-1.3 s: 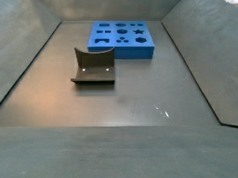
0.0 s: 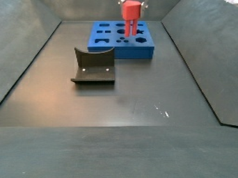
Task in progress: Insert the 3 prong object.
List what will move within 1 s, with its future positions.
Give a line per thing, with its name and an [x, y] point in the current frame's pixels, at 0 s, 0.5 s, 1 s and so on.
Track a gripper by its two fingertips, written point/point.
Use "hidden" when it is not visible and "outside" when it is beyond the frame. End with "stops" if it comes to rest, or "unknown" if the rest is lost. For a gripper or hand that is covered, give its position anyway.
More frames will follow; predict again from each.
red three-prong object: [131, 16] [125, 20] [123, 27]
robot gripper: [122, 14]/[142, 17] [118, 19]/[134, 22] [116, 28]/[132, 30]

